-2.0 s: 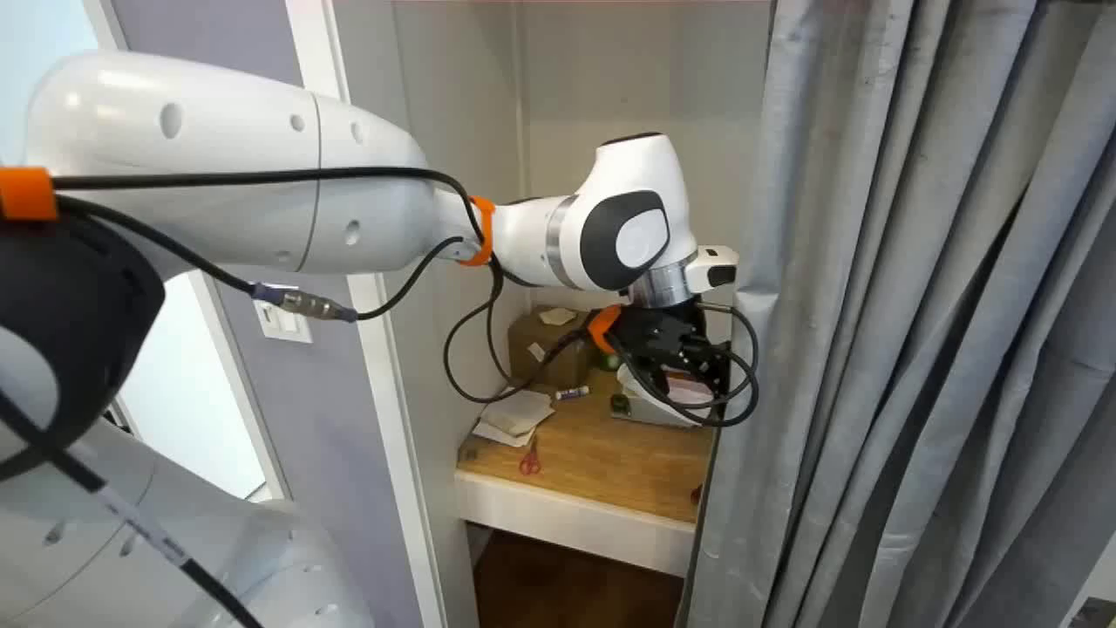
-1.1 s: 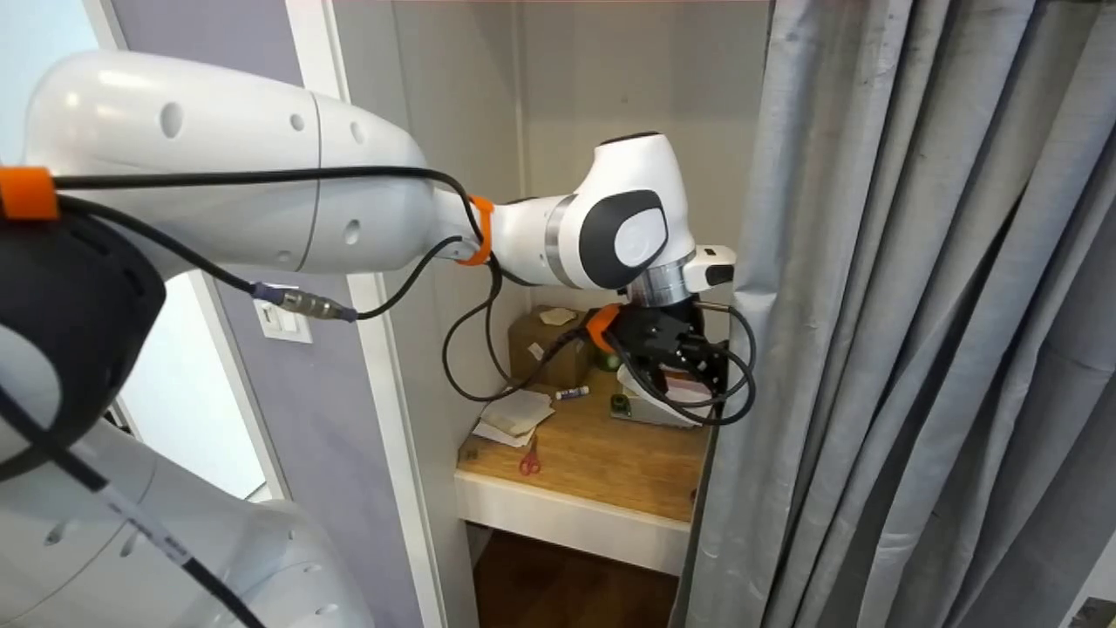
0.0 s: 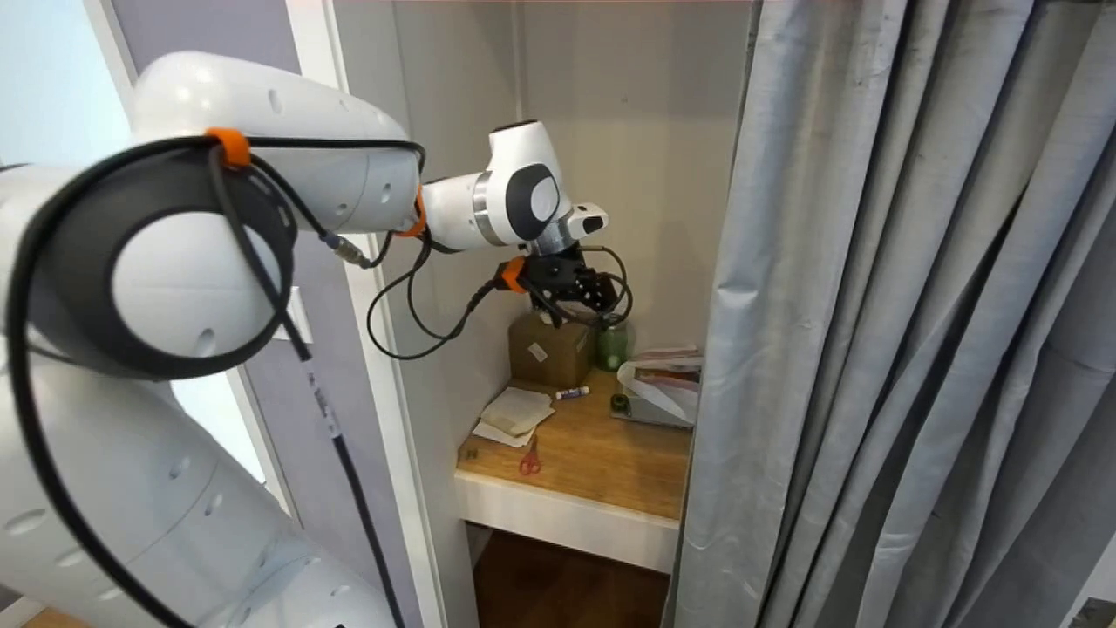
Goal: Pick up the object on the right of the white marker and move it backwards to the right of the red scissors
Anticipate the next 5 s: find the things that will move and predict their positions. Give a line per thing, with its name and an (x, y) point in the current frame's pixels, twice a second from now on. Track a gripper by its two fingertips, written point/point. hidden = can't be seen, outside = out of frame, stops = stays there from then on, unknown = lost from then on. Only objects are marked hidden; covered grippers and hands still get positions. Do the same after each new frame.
gripper: (606, 328)/(563, 326) (625, 319)/(584, 319) (628, 326)/(588, 325) (626, 327)/(586, 326) (608, 346)/(570, 345) (616, 367)/(581, 368) (621, 381)/(587, 382) (628, 389)/(594, 391) (629, 394)/(597, 396) stops

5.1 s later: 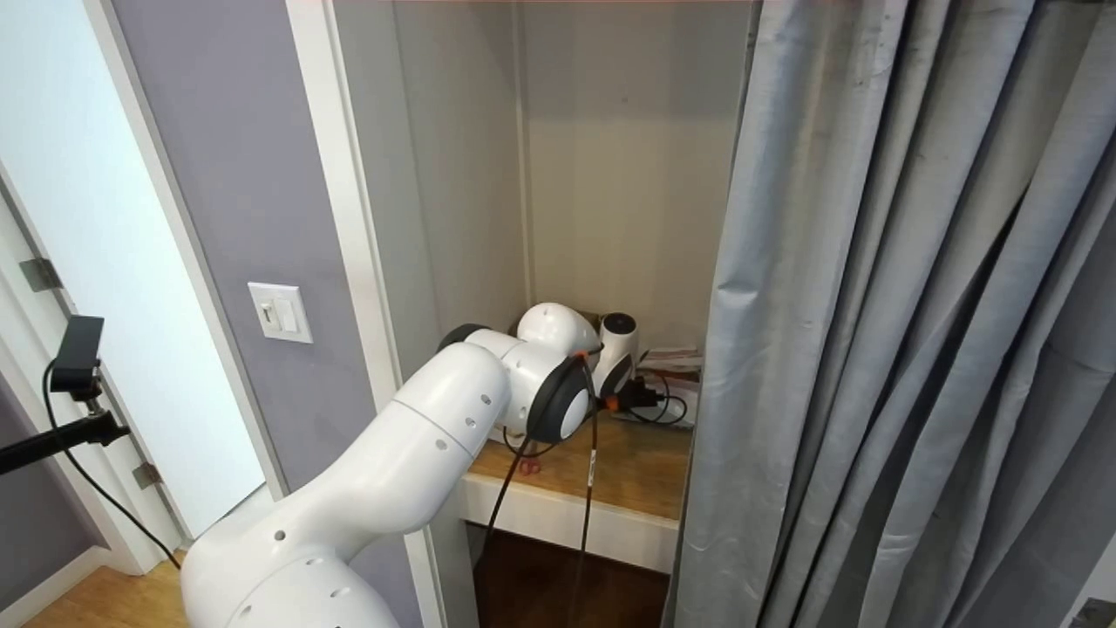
gripper: (632, 400)/(600, 402) (631, 403)/(606, 404) (631, 399)/(612, 400) (632, 391)/(613, 393) (620, 404)/(599, 403) (591, 410)/(570, 405) (586, 413)/(564, 406) (568, 421)/(548, 415) (556, 439)/(535, 432) stops

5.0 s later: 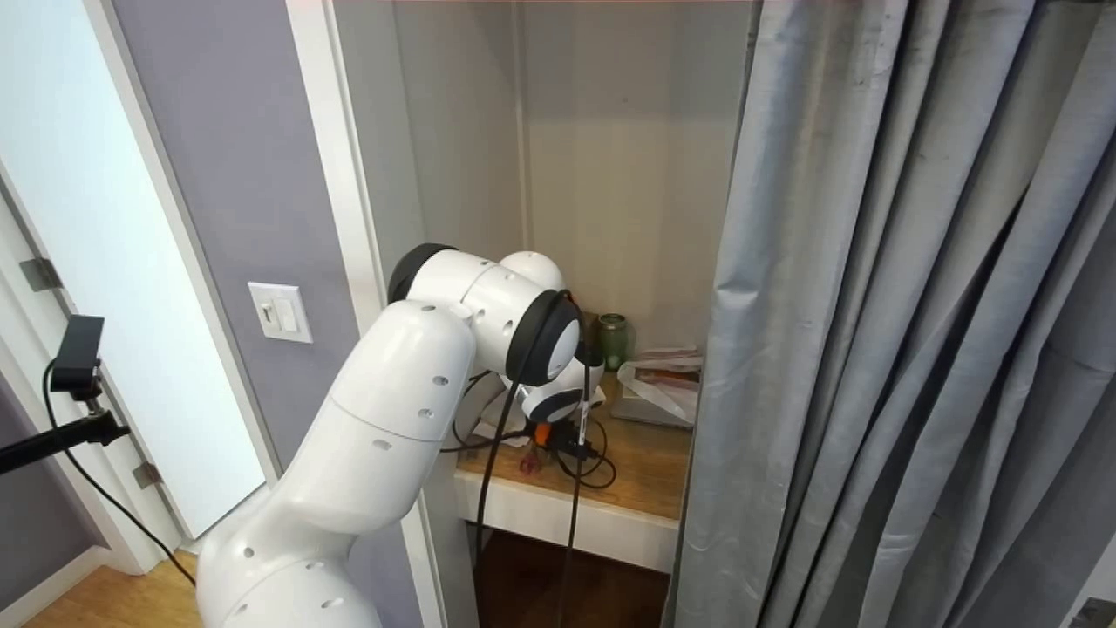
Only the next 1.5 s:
gripper: (557, 448)/(538, 440) (563, 448)/(539, 438) (570, 438)/(538, 425) (565, 413)/(532, 402)

